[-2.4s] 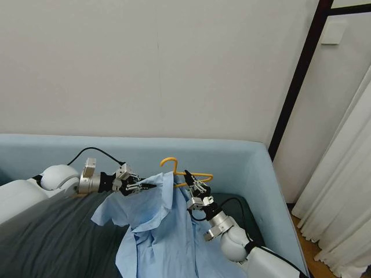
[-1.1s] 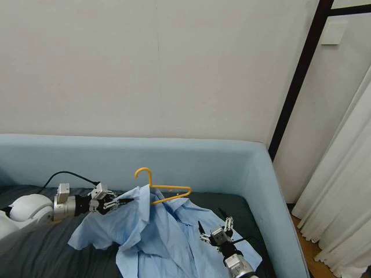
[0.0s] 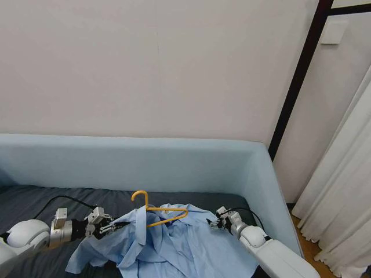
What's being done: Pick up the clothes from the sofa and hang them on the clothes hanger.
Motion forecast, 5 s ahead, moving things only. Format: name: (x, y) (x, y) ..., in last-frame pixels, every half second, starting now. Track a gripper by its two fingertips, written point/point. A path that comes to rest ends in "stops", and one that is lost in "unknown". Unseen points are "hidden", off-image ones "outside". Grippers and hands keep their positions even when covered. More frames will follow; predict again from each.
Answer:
light blue shirt: (168, 244) (168, 246) (168, 246) (168, 246) (169, 245) (171, 240) (169, 236) (169, 223) (171, 215) (171, 211) (169, 193)
orange plastic hanger: (147, 215) (146, 220) (146, 222) (146, 223) (145, 224) (143, 222) (144, 218) (143, 203) (149, 186) (159, 170) (162, 143)
robot's left gripper: (128, 220)/(128, 222) (126, 225)/(126, 226) (125, 227)/(126, 229) (126, 229)/(126, 230) (124, 229)/(125, 231) (123, 226)/(123, 227) (123, 219)/(124, 221) (123, 211)/(124, 213) (129, 197)/(130, 198) (143, 189)/(143, 190) (149, 159)/(150, 160)
robot's right gripper: (221, 209)/(208, 218) (213, 208)/(201, 217) (211, 207)/(202, 215) (208, 212)/(205, 214) (210, 213)/(210, 213) (223, 191)/(223, 191) (223, 172)/(223, 172) (231, 148)/(231, 148) (224, 150)/(224, 150) (212, 142)/(212, 142) (198, 153)/(198, 153)

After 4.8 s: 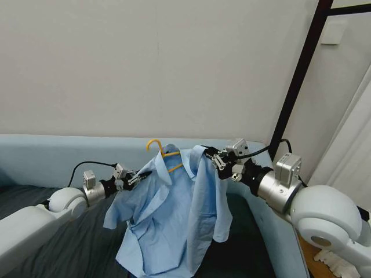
light blue shirt: (171, 209) (165, 171) (162, 162) (165, 156) (171, 168) (177, 175) (177, 176) (175, 177) (187, 178) (192, 175) (188, 173)
orange plastic hanger: (164, 161) (159, 117) (154, 106) (165, 108) (180, 121) (188, 129) (186, 130) (185, 133) (193, 134) (194, 130) (187, 128)
robot's left gripper: (149, 169)/(150, 170) (140, 131)/(141, 131) (133, 118)/(134, 120) (141, 113)/(142, 115) (159, 126)/(159, 127) (163, 132)/(163, 134) (161, 134)/(162, 135) (161, 138)/(162, 140) (171, 141)/(172, 143) (170, 136)/(170, 138) (160, 128)/(160, 130)
robot's right gripper: (202, 149)/(201, 149) (194, 171)/(193, 171) (205, 199)/(196, 207) (224, 173)/(200, 190) (218, 151)/(193, 159) (227, 142)/(205, 144) (222, 145)/(214, 146) (212, 145)/(212, 145) (201, 151)/(201, 151) (209, 157)/(201, 162) (234, 136)/(211, 155)

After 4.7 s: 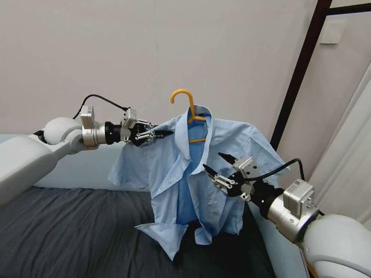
light blue shirt: (192, 173) (185, 173) (220, 190) (223, 197) (224, 201) (221, 200) (221, 196) (227, 194) (230, 192) (232, 190) (234, 189)
orange plastic hanger: (193, 127) (183, 129) (212, 145) (214, 152) (212, 154) (210, 150) (216, 143) (227, 137) (229, 134) (231, 131) (232, 130)
robot's left gripper: (170, 131)/(170, 132) (160, 130)/(160, 131) (187, 145)/(187, 147) (189, 150)/(188, 152) (188, 151)/(187, 153) (187, 134)/(186, 145) (171, 111)/(174, 134) (165, 124)/(177, 147) (198, 131)/(218, 146) (203, 139)/(214, 146) (208, 146)/(208, 147)
robot's right gripper: (219, 156)/(206, 166) (248, 122)/(223, 143) (263, 139)/(248, 163) (249, 158)/(242, 171) (241, 167)/(240, 169) (238, 166)/(237, 168) (240, 162)/(238, 163) (247, 155)/(246, 156) (248, 154)/(246, 155) (250, 153)/(248, 154) (251, 152)/(249, 153)

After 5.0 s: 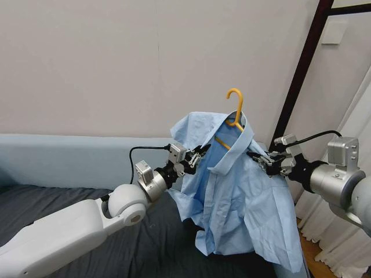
light blue shirt: (234, 189) (243, 182) (239, 182) (236, 178) (234, 174) (234, 175) (249, 174) (281, 165) (328, 182) (328, 189) (318, 159)
orange plastic hanger: (232, 130) (238, 126) (234, 124) (236, 111) (235, 102) (235, 103) (256, 100) (297, 88) (369, 80) (366, 98) (347, 85)
robot's left gripper: (208, 146)/(208, 147) (207, 151)/(207, 151) (185, 150)/(196, 155) (154, 172)/(177, 177) (166, 198)/(186, 207) (182, 191)/(199, 199) (154, 194)/(172, 199) (101, 218)/(129, 216) (106, 223)/(136, 223) (113, 226)/(142, 227) (115, 232)/(145, 232)
robot's right gripper: (251, 152)/(249, 153) (260, 145)/(259, 145) (255, 145)/(253, 146) (253, 132)/(252, 133) (255, 127)/(253, 127) (250, 130)/(249, 131) (263, 127)/(261, 127) (311, 113)/(309, 113) outside outside (357, 94)/(354, 94)

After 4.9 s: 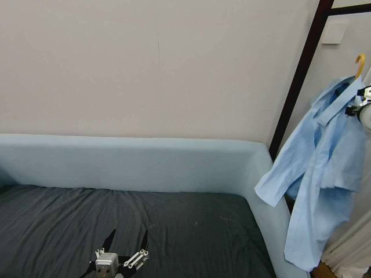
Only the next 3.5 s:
light blue shirt: (319, 168) (316, 122) (314, 109) (311, 104) (307, 111) (307, 110) (309, 107) (310, 104)
orange plastic hanger: (351, 92) (330, 61) (333, 43) (334, 35) (333, 42) stops
robot's left gripper: (115, 231)/(145, 232) (115, 234)/(145, 234) (114, 234)/(145, 233) (111, 231)/(142, 229) (101, 224)/(134, 222) (98, 223)/(130, 221) (93, 226)/(125, 223) (93, 230)/(126, 227)
robot's right gripper: (357, 107)/(355, 107) (345, 72)/(343, 73) (351, 46)/(348, 46) (343, 47)/(341, 47) (335, 59)/(334, 58) (334, 52)/(324, 52) (305, 40)/(277, 43) (278, 130)/(253, 132)

